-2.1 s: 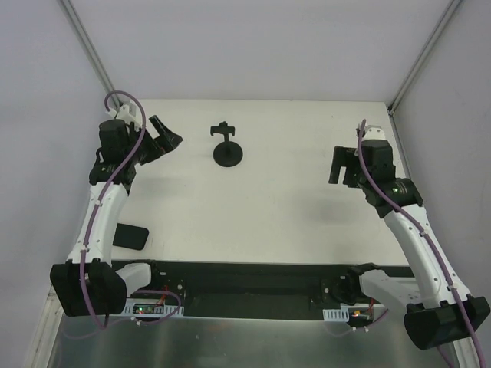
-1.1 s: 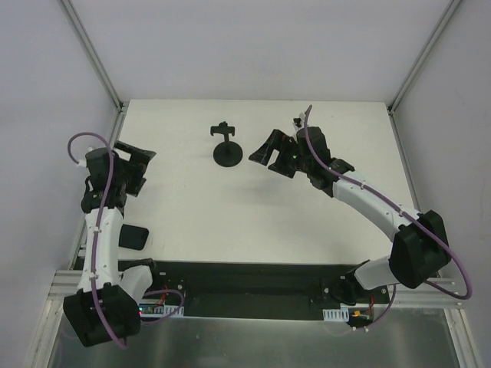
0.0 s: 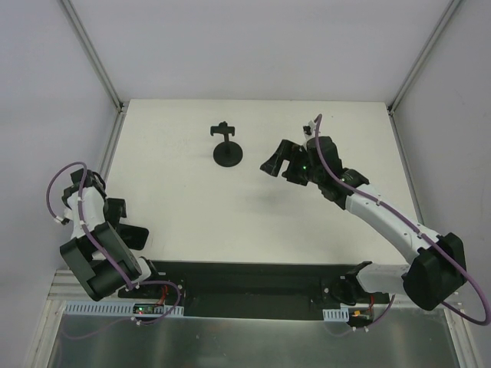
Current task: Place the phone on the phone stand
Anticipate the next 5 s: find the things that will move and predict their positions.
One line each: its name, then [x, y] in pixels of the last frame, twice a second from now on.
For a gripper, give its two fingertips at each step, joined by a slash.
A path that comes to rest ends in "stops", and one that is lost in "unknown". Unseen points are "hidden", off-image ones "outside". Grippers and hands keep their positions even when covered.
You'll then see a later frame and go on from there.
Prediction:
black smartphone: [128, 235] [128, 235] [128, 234] [140, 221] [170, 203] [204, 199] [225, 197] [261, 198] [260, 218] [256, 226] [249, 213]
robot's left gripper: [117, 244]/[123, 217] [123, 250]/[128, 225] [125, 243]/[128, 226] [134, 234]/[141, 216] [173, 207]/[181, 189] [204, 210]/[212, 192] [213, 207]/[222, 189] [209, 186]/[226, 176] [254, 211]/[254, 225] [252, 222]/[251, 224] [243, 209]/[243, 211]
robot's right gripper: [262, 167]/[283, 173] [263, 169]/[284, 174] [267, 174]/[287, 180] [276, 176]/[297, 181] [245, 201]/[265, 199] [210, 216]/[228, 207] [217, 208]/[218, 208] [268, 207]/[269, 206] [274, 235]/[274, 234] [264, 231]/[266, 218] [252, 208]/[255, 193]

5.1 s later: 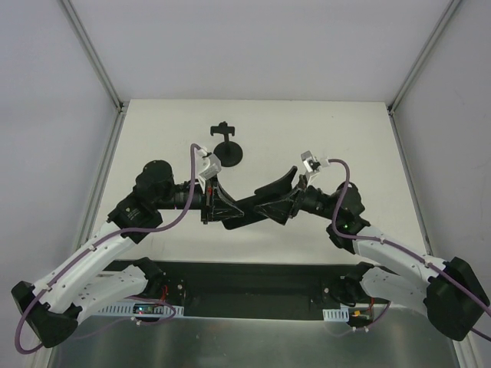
black smartphone: [249, 211] [258, 207] [260, 205] [264, 201] [283, 204] [309, 208] [316, 212] [307, 216] [281, 213] [261, 207] [268, 209]
black phone stand with round base: [227, 146] [227, 146] [227, 146] [227, 146] [227, 146] [227, 146] [228, 147] [231, 155] [238, 187] [239, 193] [240, 196]
robot's left gripper: [244, 209]/[245, 211] [249, 207]/[249, 209] [252, 205]/[251, 207] [255, 201]/[255, 205] [205, 144]/[224, 148] [211, 136]/[222, 138] [213, 130]/[217, 131] [215, 142]/[216, 142] [221, 172]/[223, 172] [222, 176]/[223, 177] [223, 179]/[225, 180]
robot's right gripper: [254, 206]/[255, 191] [266, 208]/[264, 195] [274, 201]/[273, 192] [273, 195]/[273, 193] [295, 194]/[297, 194] [313, 203]/[315, 202] [321, 207]/[323, 206] [311, 211]/[313, 210] [278, 211]/[280, 209] [260, 202]/[261, 199] [269, 204]/[270, 202]

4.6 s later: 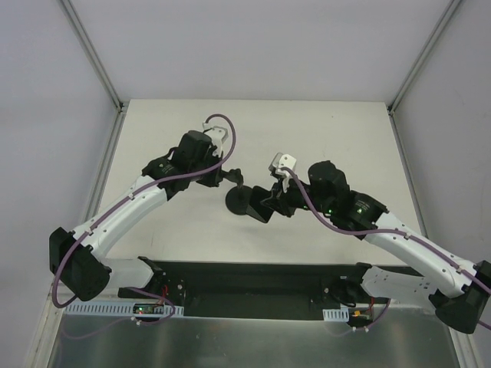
black smartphone: [262, 205] [270, 211] [275, 213] [278, 214] [271, 224] [262, 224] [257, 213] [260, 202] [263, 205] [261, 209] [257, 212]
robot's left gripper: [222, 177]/[223, 177] [224, 181]/[225, 181] [226, 184]/[228, 185] [224, 180]/[239, 182] [230, 182]/[250, 200] [258, 224]/[257, 238] [257, 215]/[257, 218] [262, 209]/[262, 212] [265, 214]/[265, 216] [258, 191]/[258, 198] [264, 195]/[264, 200]
robot's right gripper: [261, 200]/[263, 198] [271, 208]/[273, 206] [277, 208]/[279, 205] [281, 209]/[283, 207] [276, 222]/[277, 220] [265, 219]/[265, 217] [259, 224]/[263, 202] [252, 231]/[253, 221] [254, 223]/[254, 221] [252, 231]/[252, 229] [252, 230]/[252, 228]

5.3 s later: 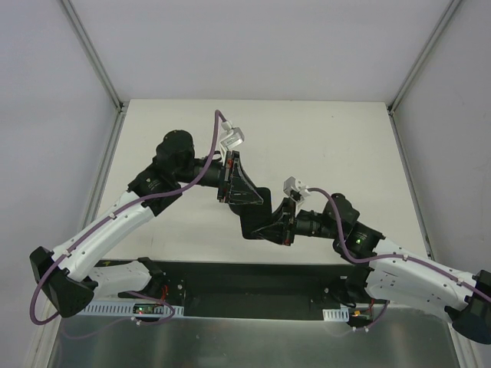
black smartphone: [255, 213] [236, 200] [188, 169] [188, 181] [184, 182] [184, 182] [189, 183] [209, 196] [243, 213] [267, 194] [265, 190]
black phone stand with round base: [244, 195] [244, 195] [244, 195] [244, 195] [244, 195] [243, 197] [236, 202] [239, 201] [241, 203] [240, 211] [239, 211]
robot's left gripper: [264, 197]/[264, 199] [250, 185]/[251, 186] [185, 152]/[188, 153] [185, 165]/[188, 166] [181, 166]/[184, 167] [180, 166]/[183, 167] [183, 167]/[186, 167] [210, 184]/[212, 186] [253, 201]/[253, 204] [275, 189]/[274, 192] [274, 183]/[273, 186]
robot's right gripper: [251, 230]/[251, 229] [248, 230]/[260, 209] [280, 204]/[308, 197] [249, 198]/[274, 192] [242, 194]/[261, 191] [245, 189]/[254, 187] [253, 186]/[254, 186] [258, 183]/[258, 183] stops

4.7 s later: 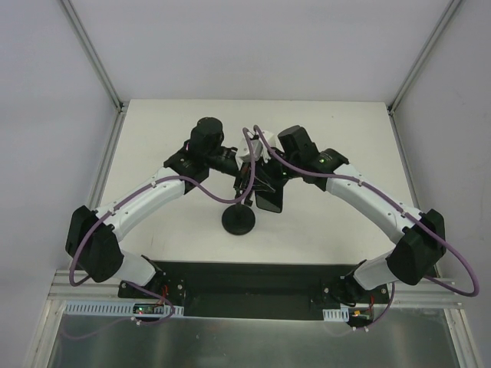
black smartphone: [269, 191] [262, 190] [252, 185] hidden hidden [259, 170] [253, 169] [250, 186] [252, 200] [253, 197] [258, 192]
black phone stand with round base: [240, 212] [238, 211] [245, 201] [253, 196] [257, 198] [255, 194] [248, 182] [247, 195] [253, 211] [254, 209] [256, 209]
robot's left gripper: [277, 185]/[276, 188] [269, 184]/[268, 187] [247, 187]/[248, 190] [248, 174]/[250, 176] [258, 173]/[261, 176] [262, 175]/[264, 178] [252, 150]/[255, 152] [254, 184]/[255, 187] [259, 194]/[259, 197] [262, 189]/[262, 192] [266, 183]/[266, 194]
robot's right gripper: [258, 186]/[258, 185] [257, 184]/[258, 184] [258, 186]/[259, 186] [268, 179]/[268, 179] [277, 184]/[277, 184] [277, 187]/[283, 188] [253, 205]/[276, 196] [270, 202]/[284, 187] [258, 210]/[263, 192] [256, 198]/[257, 196] [259, 200]/[262, 194]

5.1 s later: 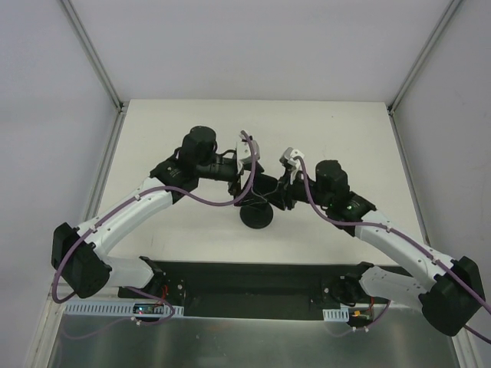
black smartphone: [259, 190] [265, 191] [266, 193] [268, 185] [270, 187] [288, 177] [285, 180] [282, 186] [285, 185] [298, 179] [301, 179]
black phone stand with round base: [257, 209] [259, 209] [259, 212] [260, 211] [265, 209] [285, 199] [287, 198] [280, 203] [281, 201] [289, 197] [290, 196]
robot's left gripper: [265, 170]/[268, 198] [240, 175]/[250, 195] [253, 200]/[255, 207] [255, 194]/[256, 195] [240, 188]/[250, 197] [213, 166]/[229, 178] [215, 169]/[230, 181] [229, 175]/[241, 189] stops
robot's right gripper: [261, 196]/[264, 191] [267, 196]/[270, 191] [267, 199]/[269, 194] [269, 191]/[271, 187] [270, 194]/[273, 189] [286, 183]/[290, 180] [286, 184]/[291, 180] [281, 198]/[293, 182] [289, 200]/[309, 190] [308, 194]/[328, 189] [300, 194]/[326, 186]

